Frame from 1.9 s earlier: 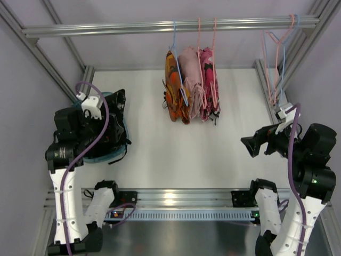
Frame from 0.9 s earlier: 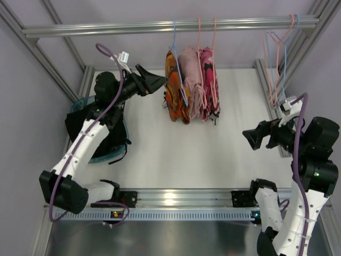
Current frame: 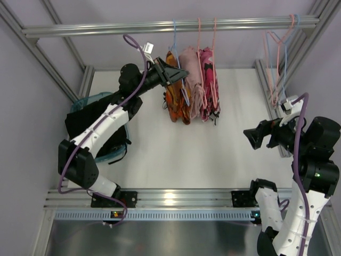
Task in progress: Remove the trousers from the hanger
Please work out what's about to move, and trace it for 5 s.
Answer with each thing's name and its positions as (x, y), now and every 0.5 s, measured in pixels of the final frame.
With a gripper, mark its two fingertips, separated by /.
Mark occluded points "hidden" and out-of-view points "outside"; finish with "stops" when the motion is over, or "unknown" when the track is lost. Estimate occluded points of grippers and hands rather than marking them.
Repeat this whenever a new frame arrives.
orange camouflage trousers: (177, 90) (173, 86) (170, 81) (167, 81) (160, 92) (158, 93) (159, 93) (159, 93) (156, 115) (155, 120) (165, 105)
blue wire hanger: (180, 68) (176, 68) (173, 67) (170, 70) (163, 84) (160, 90) (159, 92) (158, 95) (155, 101) (157, 90) (164, 75)
robot's left gripper: (188, 72)/(188, 72) (189, 70)/(189, 70) (184, 67)/(184, 67) (178, 78)/(178, 78) (171, 96)/(171, 96) (166, 100)/(166, 100) (165, 103)/(165, 103) (165, 103)/(165, 103) (140, 98)/(152, 110) (136, 122)/(150, 135) (142, 119)/(155, 132)
robot's right gripper: (245, 130)/(265, 123) (245, 129)/(265, 121) (243, 125)/(262, 118) (244, 111)/(262, 105) (230, 68)/(245, 61) (177, 61)/(190, 49) (147, 86)/(159, 76) (145, 92)/(149, 90) (147, 99)/(147, 99) (148, 88)/(148, 88) (155, 61)/(155, 61)

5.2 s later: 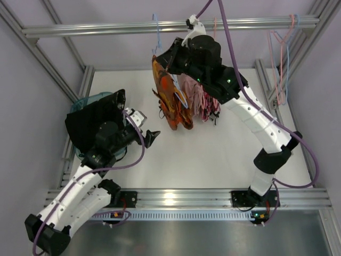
orange camouflage trousers: (172, 96) (162, 96) (164, 98) (161, 96) (162, 96) (162, 99) (159, 101) (157, 102) (156, 103) (151, 100) (139, 89)
blue wire hanger: (167, 68) (164, 68) (160, 74) (159, 74) (159, 75) (159, 77) (157, 78) (155, 81) (156, 85) (157, 93) (157, 100)
robot's left gripper: (147, 118)/(159, 132) (152, 121)/(166, 136) (150, 116)/(166, 128) (152, 117)/(168, 129) (151, 112)/(167, 122) (148, 113)/(163, 121) (145, 114)/(159, 121) (148, 113)/(160, 121) (151, 111)/(151, 112) (140, 86)/(141, 86) (126, 60)/(127, 60)
robot's right gripper: (157, 59)/(157, 59) (156, 56)/(156, 56) (152, 62)/(152, 62) (152, 61)/(152, 61) (153, 62)/(153, 62) (153, 65)/(153, 65) (152, 66)/(152, 66) (147, 69)/(147, 69) (149, 75)/(149, 75) (156, 80)/(156, 80) (156, 89)/(156, 89)

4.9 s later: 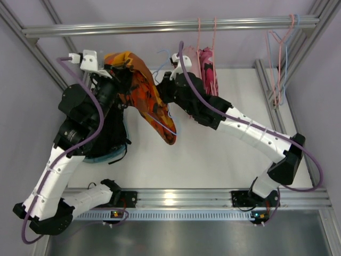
orange camouflage trousers: (143, 93) (112, 60) (72, 97) (72, 119) (85, 120) (95, 124) (96, 126) stops
blue wire hanger: (157, 99) (157, 108) (159, 107) (161, 105) (164, 106) (181, 109) (215, 113) (259, 116) (286, 123) (274, 85) (270, 60)
robot's left gripper: (130, 64)/(131, 64) (78, 32)/(80, 32) (34, 70)/(35, 69) (34, 108)/(35, 107) (63, 102)/(64, 101) (85, 105)/(86, 105) (96, 127)/(100, 129) (97, 123)/(115, 131) (100, 104)/(120, 112) (104, 99)/(124, 105) (103, 102)/(123, 108)
robot's right gripper: (156, 87)/(156, 87) (158, 101)/(158, 101) (159, 100)/(159, 100) (160, 99)/(160, 99) (163, 100)/(163, 100) (183, 99)/(183, 99) (215, 105)/(215, 105) (260, 111)/(260, 111) (291, 119)/(291, 119) (276, 74)/(276, 74) (276, 48)/(276, 48)

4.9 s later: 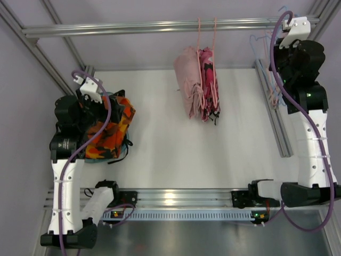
light pink trousers: (190, 81) (190, 81) (190, 81) (190, 81) (190, 81) (190, 79) (190, 75) (188, 63) (181, 75) (169, 89) (177, 94)
pink wire hanger: (200, 68) (200, 68) (200, 68) (200, 68) (200, 68) (200, 67) (199, 65) (199, 55) (185, 75) (176, 86) (178, 88)
robot's left gripper: (103, 101)/(123, 107) (104, 102)/(124, 108) (114, 102)/(131, 108) (137, 84)/(148, 88) (186, 74)/(193, 74) (200, 63)/(204, 60) (204, 59)/(204, 59) (204, 49)/(204, 49) (190, 69)/(190, 69) (181, 82)/(181, 82) (181, 83)/(181, 83)
robot's right gripper: (275, 51)/(275, 51) (272, 47)/(272, 47) (265, 60)/(274, 59) (267, 66)/(296, 63) (261, 89)/(289, 84) (260, 96)/(287, 91) (259, 98)/(286, 94) (255, 100)/(280, 95) (237, 89)/(256, 83) (205, 86)/(216, 80) (176, 104)/(182, 97)

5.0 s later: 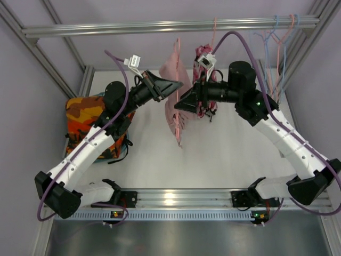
light pink trousers: (177, 94) (171, 89) (170, 106) (173, 108) (174, 102) (176, 102) (175, 101) (172, 98) (167, 93) (144, 67) (81, 70)
pink wire hanger: (178, 88) (175, 88) (174, 88) (175, 83) (174, 73) (173, 71) (173, 71) (175, 74) (179, 79) (182, 86) (181, 90)
robot's left gripper: (182, 83)/(182, 83) (181, 82)/(181, 82) (148, 79)/(158, 82) (144, 122)/(156, 138) (150, 129)/(161, 145) (159, 121)/(171, 136) (158, 117)/(168, 127) (162, 117)/(162, 117) (153, 86)/(153, 86) (128, 50)/(129, 51) (50, 48)/(50, 48)
robot's right gripper: (174, 106)/(180, 98) (166, 101)/(166, 101) (165, 103)/(165, 103) (166, 95)/(166, 95) (164, 80)/(164, 80) (163, 78)/(163, 78) (162, 79)/(162, 79) (162, 80)/(162, 80) (169, 89)/(169, 89) (175, 98)/(175, 98) (175, 103)/(175, 103)

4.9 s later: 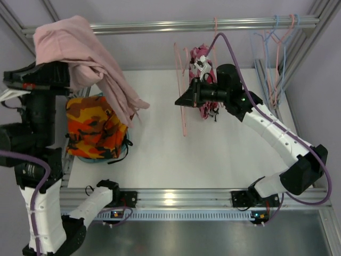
light pink trousers: (88, 63) (61, 103) (79, 122) (93, 118) stops
pink wire hanger: (182, 90) (179, 93) (177, 98) (197, 90) (228, 86) (254, 99) (241, 104) (246, 73) (247, 60) (249, 58) (247, 60)
robot's left gripper: (61, 43)/(62, 43) (21, 89)/(21, 89) (67, 106)/(67, 106) (99, 104)/(100, 104) (94, 106)/(113, 104) (91, 95)/(112, 95) stops
robot's right gripper: (175, 102)/(175, 102) (175, 113)/(175, 113) (179, 121)/(179, 121) (197, 117)/(197, 117) (224, 117)/(224, 117) (240, 134)/(240, 134) (231, 121)/(231, 121) (233, 84)/(233, 84) (235, 69)/(235, 69) (237, 68)/(237, 68) (235, 72)/(238, 74)

